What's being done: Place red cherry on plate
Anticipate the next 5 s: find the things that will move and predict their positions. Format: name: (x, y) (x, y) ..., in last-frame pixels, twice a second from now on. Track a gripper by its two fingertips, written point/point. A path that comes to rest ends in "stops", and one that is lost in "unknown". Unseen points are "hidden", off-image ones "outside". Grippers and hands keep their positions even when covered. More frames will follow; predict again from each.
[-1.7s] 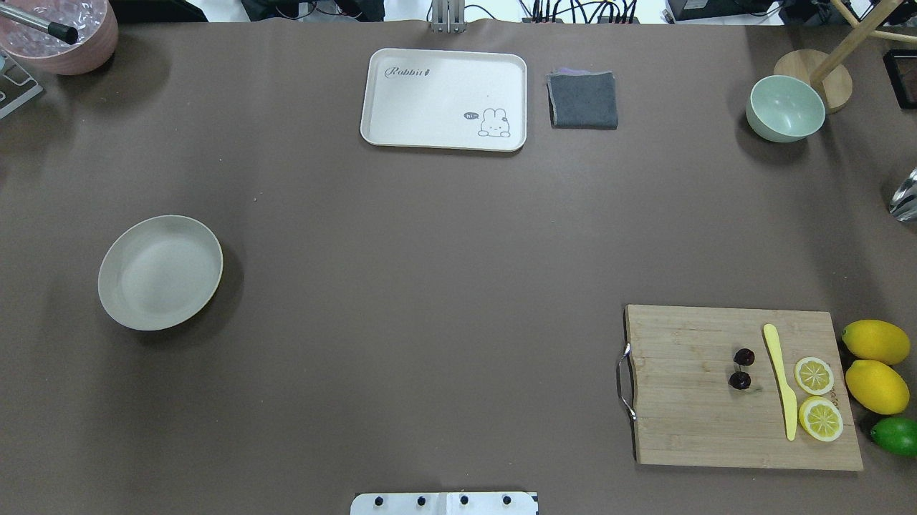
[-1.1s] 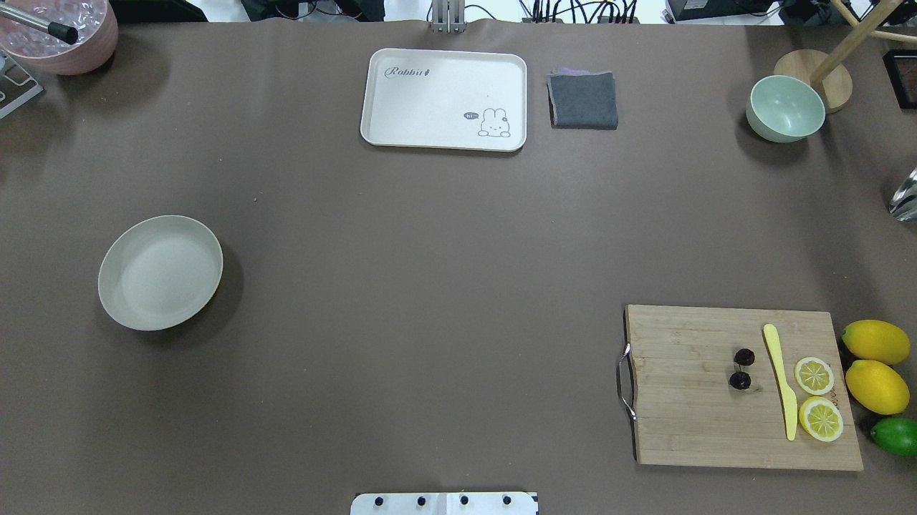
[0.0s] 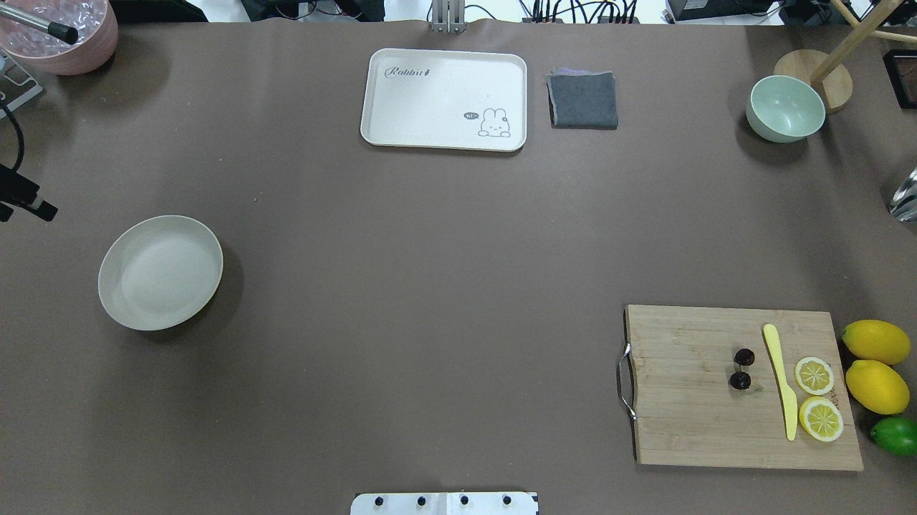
round cream plate: (160, 272) (160, 272) (160, 272) (161, 277) (161, 282) (162, 287) (229, 249) (303, 207) (373, 173) (409, 217) (436, 255)
robot's left gripper: (8, 214)/(48, 214) (53, 237)/(92, 235) (82, 252)/(121, 250) (98, 263)/(134, 262) (112, 266)/(136, 265) (113, 278)/(114, 278) (130, 274)/(132, 274) (235, 198)/(237, 198) (316, 179)/(317, 178) (355, 216)/(356, 216) (377, 255)/(378, 255)

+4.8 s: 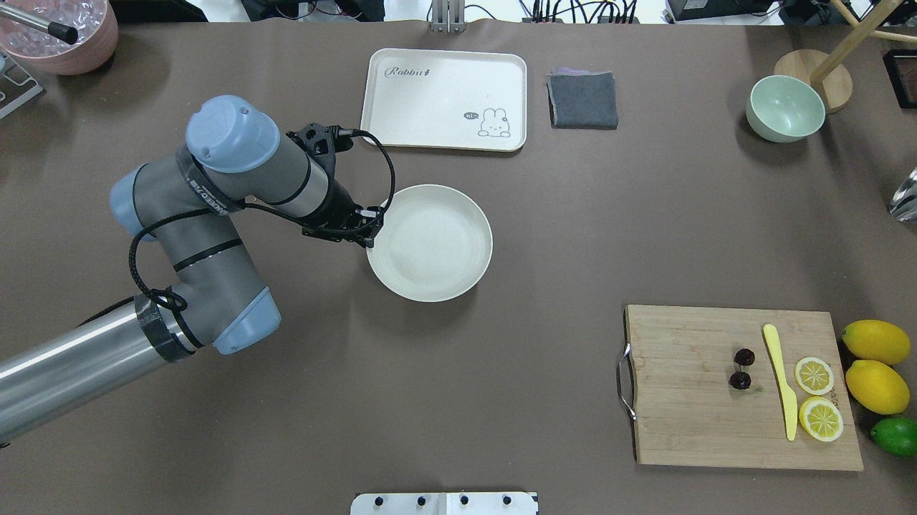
round cream plate: (430, 243) (442, 267) (450, 283) stops
robot's left gripper: (369, 242)/(371, 242) (388, 275)/(389, 275) (391, 285)/(396, 285) (354, 263)/(397, 259) (218, 186)/(271, 183) (18, 145)/(66, 141) outside outside outside outside outside
robot's right gripper: outside outside outside outside outside outside outside outside outside (799, 246)/(867, 239) (738, 309)/(805, 304)

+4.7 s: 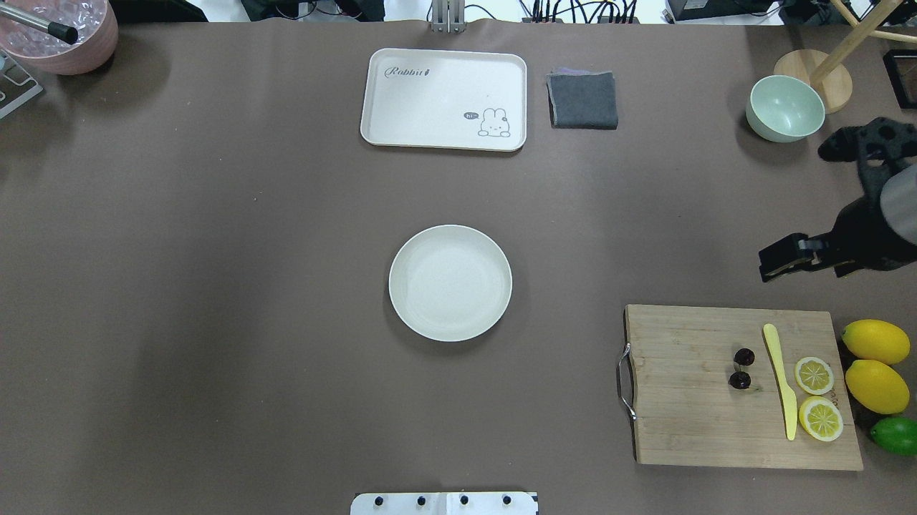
pair of dark red cherries: (742, 369) (742, 369) (742, 369) (742, 369) (741, 370) (739, 370) (738, 367) (752, 341) (779, 280) (696, 258) (613, 237)
robot's right gripper: (769, 271)/(838, 266) (742, 317)/(806, 314) (738, 337)/(800, 340) (710, 346)/(768, 355) (708, 353)/(759, 362) (718, 357)/(745, 361) (726, 359)/(737, 360) (745, 334)/(756, 336) (779, 259)/(791, 262) (739, 197)/(753, 199) (613, 213)/(627, 213)

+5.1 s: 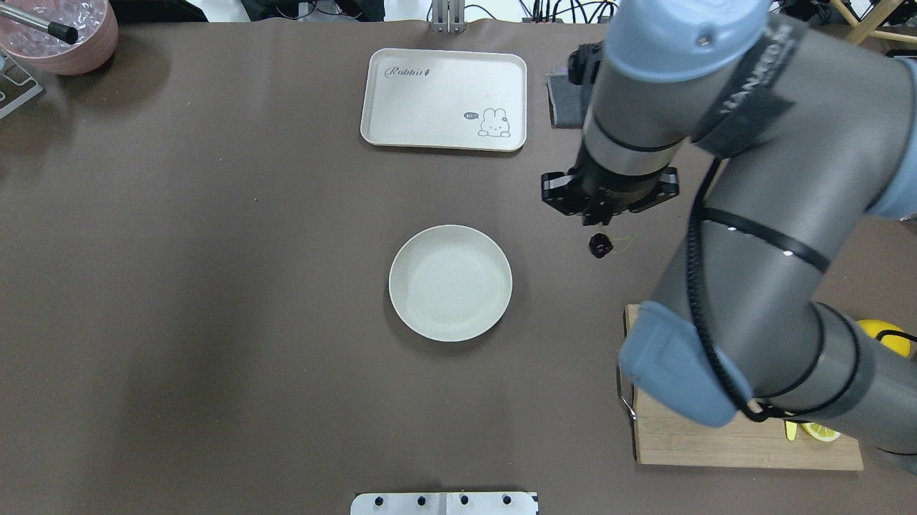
pair of dark red cherries: (599, 233) hidden hidden hidden hidden hidden (454, 306) stops
robot's left gripper: outside outside outside outside outside outside outside outside outside outside/(12, 187) outside
robot's right gripper: (593, 218)/(607, 217) (490, 238)/(502, 237) (457, 243)/(468, 242) (449, 274)/(458, 274) (448, 292)/(458, 292) (426, 280)/(471, 279) (468, 258)/(533, 256) (670, 215)/(741, 207) (809, 206)/(881, 197) (900, 213)/outside (909, 212)/outside

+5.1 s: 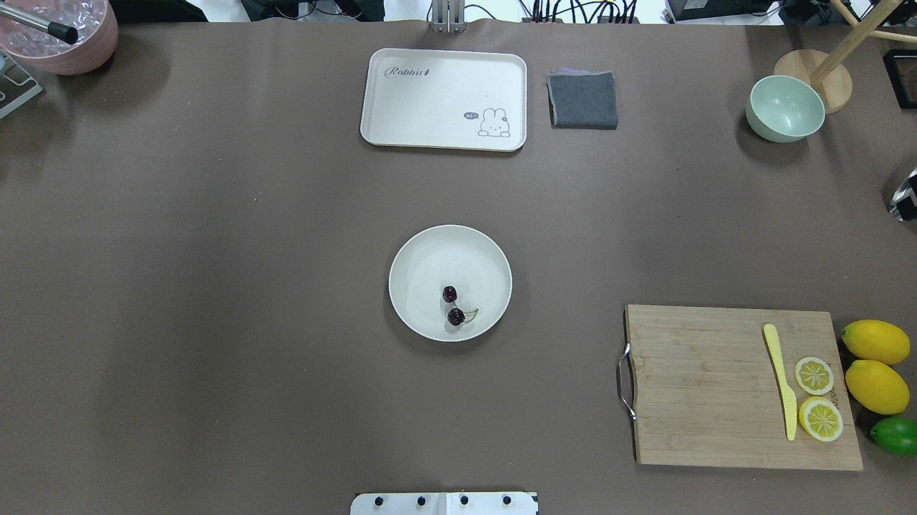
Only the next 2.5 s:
robot's right gripper: (907, 214)/outside outside outside outside outside outside

